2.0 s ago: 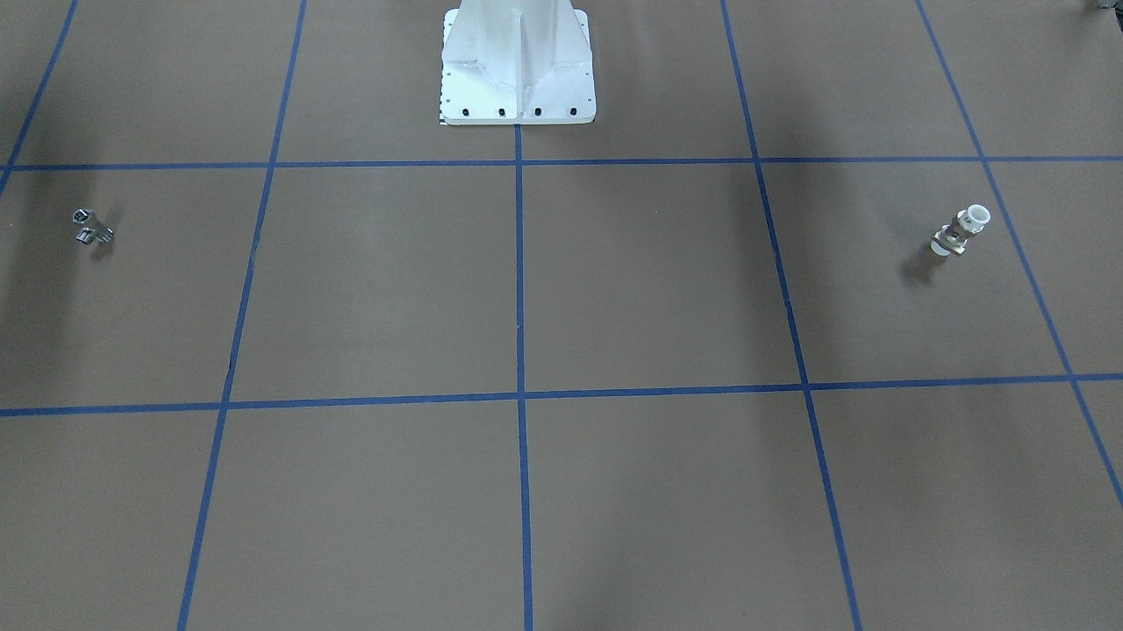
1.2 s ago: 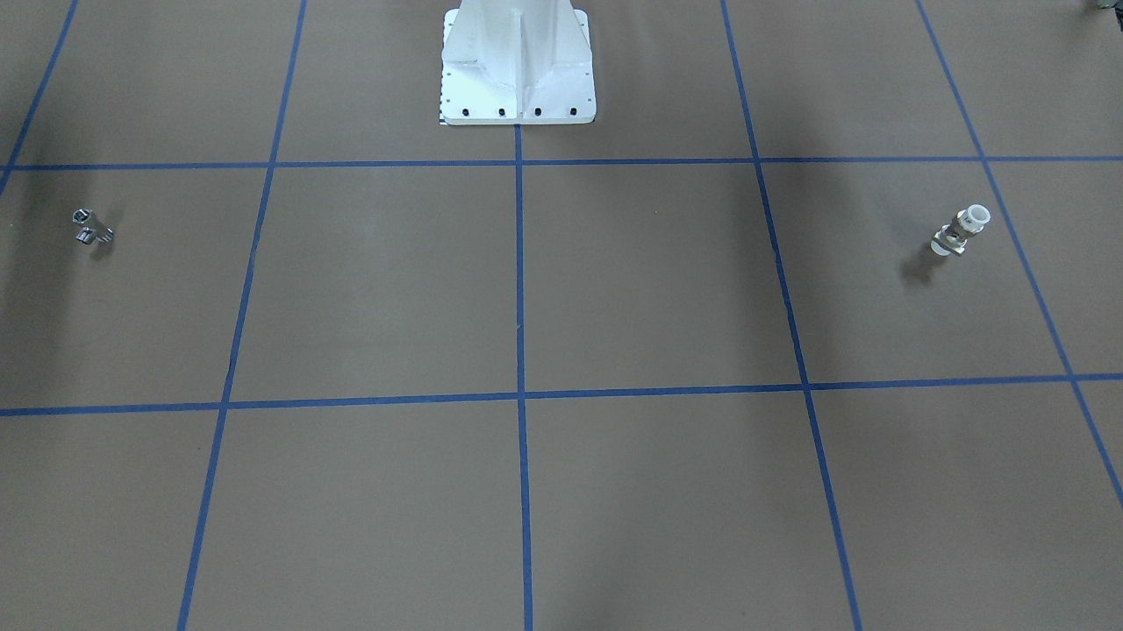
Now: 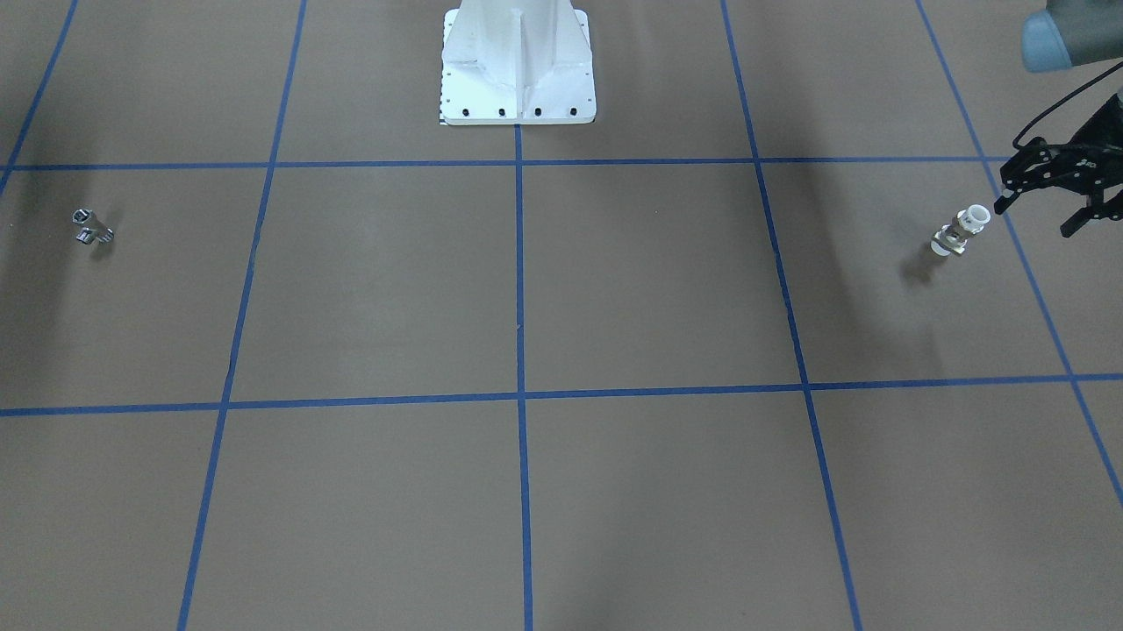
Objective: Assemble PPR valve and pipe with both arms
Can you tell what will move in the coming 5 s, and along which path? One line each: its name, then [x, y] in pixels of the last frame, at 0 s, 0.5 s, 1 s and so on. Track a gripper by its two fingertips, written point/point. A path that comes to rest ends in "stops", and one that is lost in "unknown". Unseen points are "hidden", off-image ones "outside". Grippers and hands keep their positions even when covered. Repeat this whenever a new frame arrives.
white PPR valve: [960, 231] [960, 231] [960, 231] [960, 231] [960, 231] [960, 231] [944, 250] [916, 278] [751, 287] [593, 295] [539, 302]
robot's left gripper: [1059, 234]/[997, 213] [1026, 232]/[967, 212] [1015, 235]/[956, 217] [996, 237]/[940, 219] [992, 237]/[941, 222] [979, 237]/[946, 226] [961, 252]/[934, 242] [901, 301]/[872, 291] [757, 308]/[727, 300] [614, 293]/[583, 289] [552, 300]/[521, 297]

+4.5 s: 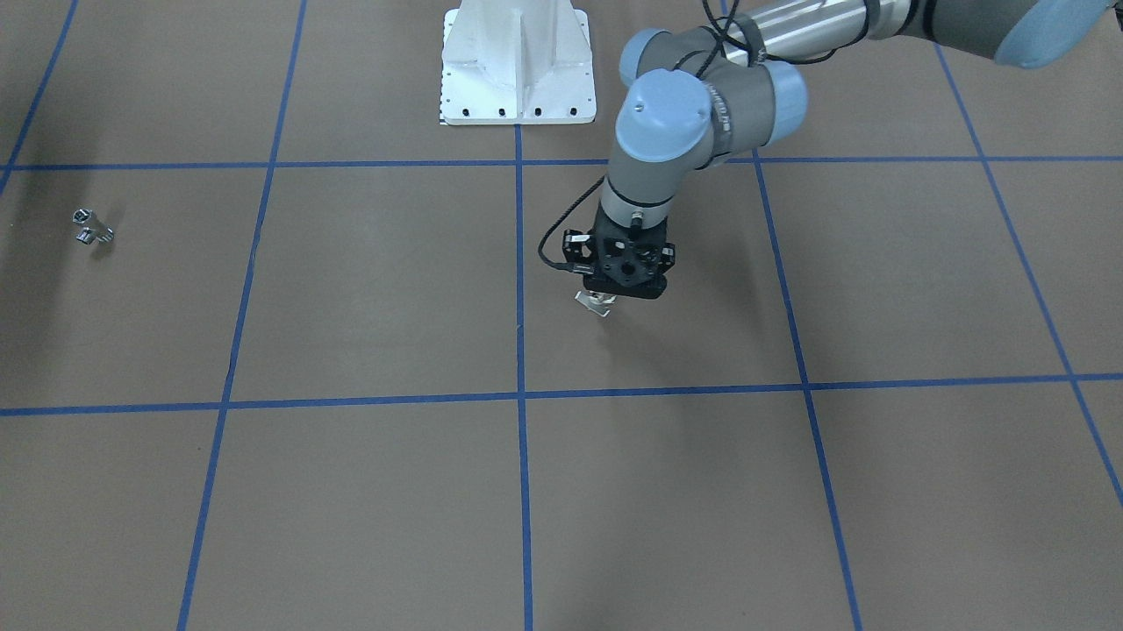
white PPR valve: [598, 294] [544, 301] [521, 300] [516, 295] stops
robot's left gripper: [625, 292]/[594, 287] [554, 300]/[523, 297] [538, 296]/[508, 293] [535, 296]/[504, 293] [540, 292]/[482, 284] [565, 279]/[498, 269] [728, 229]/[652, 211] [1054, 235]/[955, 207] outside outside outside
robot's right gripper: outside outside outside outside outside outside outside outside outside [43, 187]/outside [98, 216]/[33, 222]

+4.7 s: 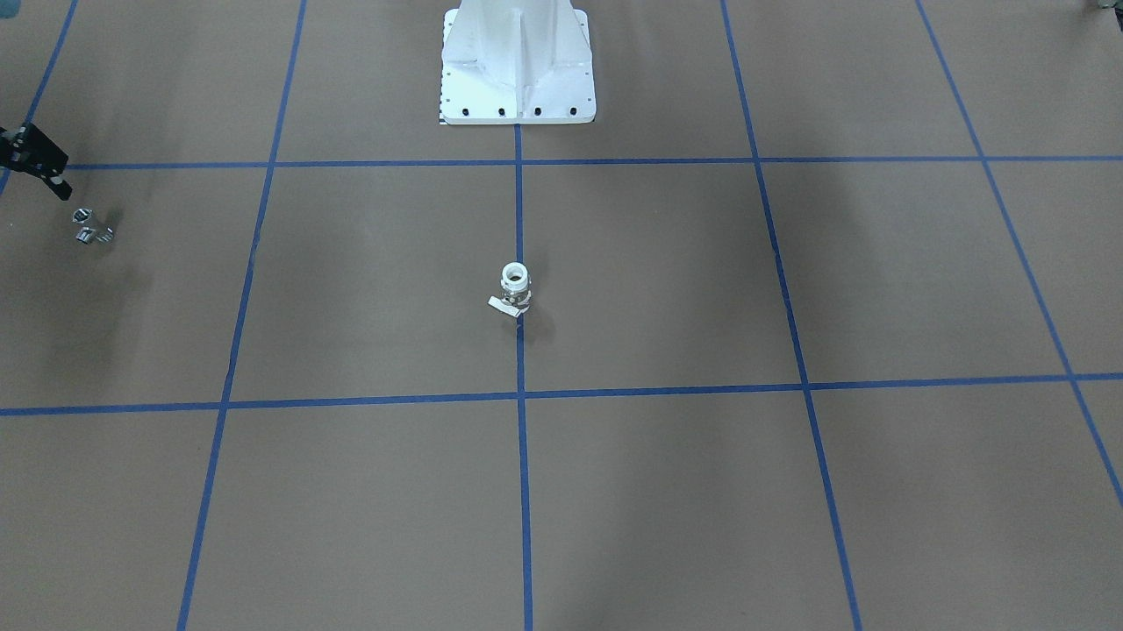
small chrome pipe fitting: [91, 228] [91, 228] [91, 228] [91, 228] [91, 228] [108, 236] [175, 262] [263, 266] [352, 265] [441, 264] [506, 262]
robot's right gripper: [75, 204]/[8, 210] [104, 219]/[39, 225] [109, 219]/[51, 225] [109, 221]/[70, 226] [99, 225]/[81, 226] [118, 237]/[100, 240] [173, 264]/[154, 267] [283, 264]/[262, 265] [423, 263]/[402, 261] [514, 266]/[493, 261] [517, 268]/[497, 262]

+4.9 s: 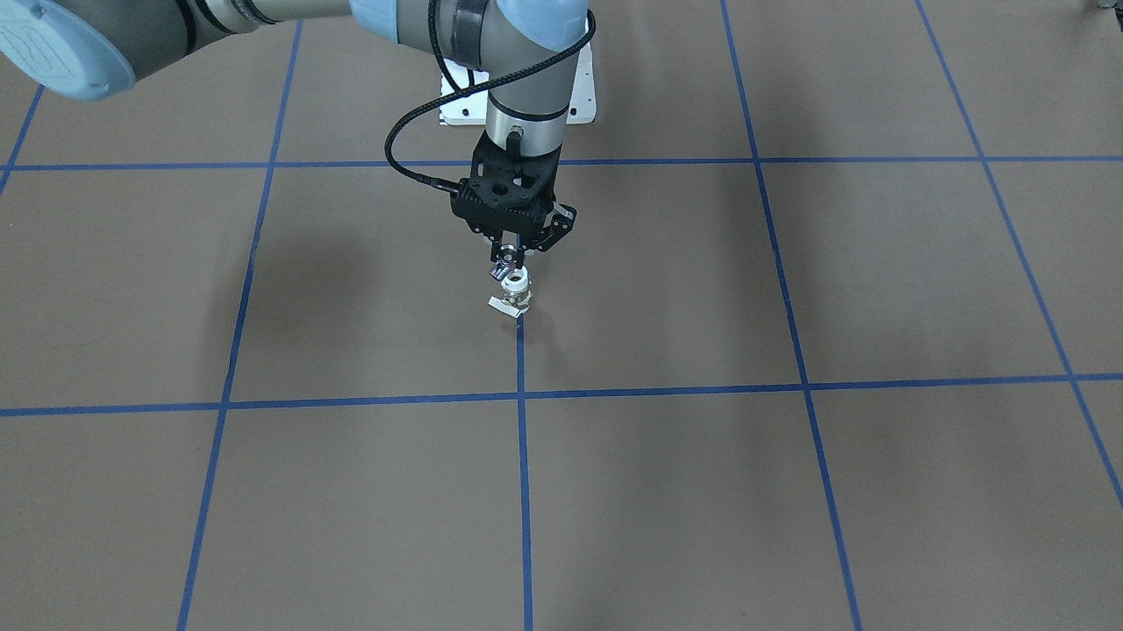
robot's right gripper: [517, 269]/[498, 263] [521, 265]/[502, 260] [524, 262]/[505, 257] [524, 268]/[505, 262] [524, 273]/[505, 267] [523, 273]/[504, 268] [522, 272]/[503, 267] [522, 272]/[503, 266] [526, 276]/[507, 271] [533, 281]/[492, 270] [544, 280]/[478, 264]

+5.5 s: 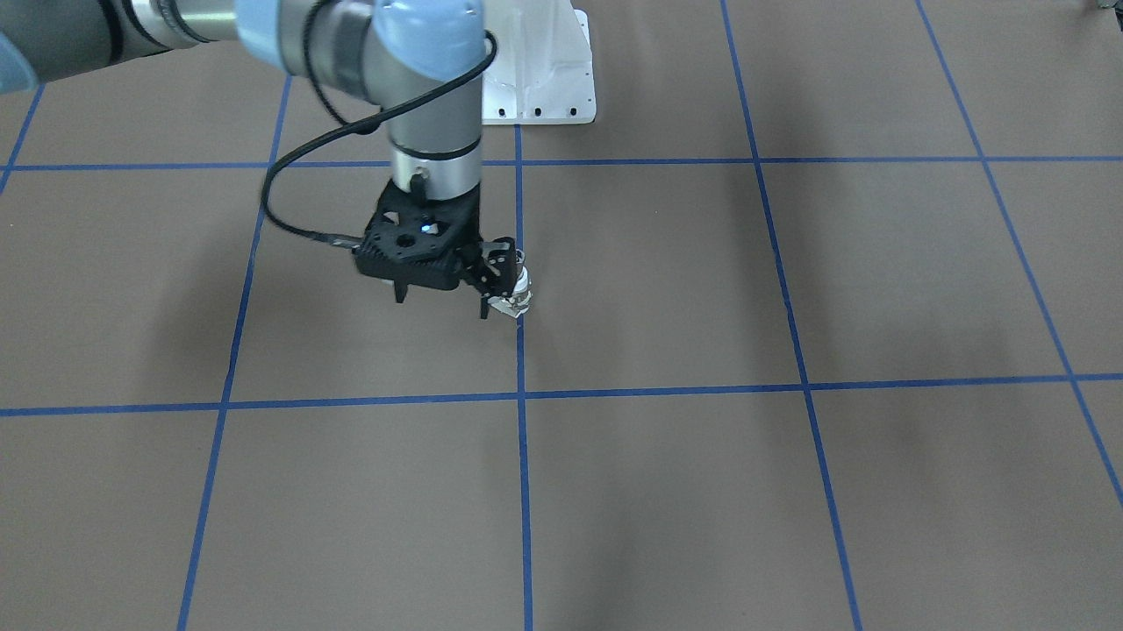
robot's right gripper: [477, 319]/[400, 304] [184, 367]/[82, 369] outside outside outside outside outside outside outside stops

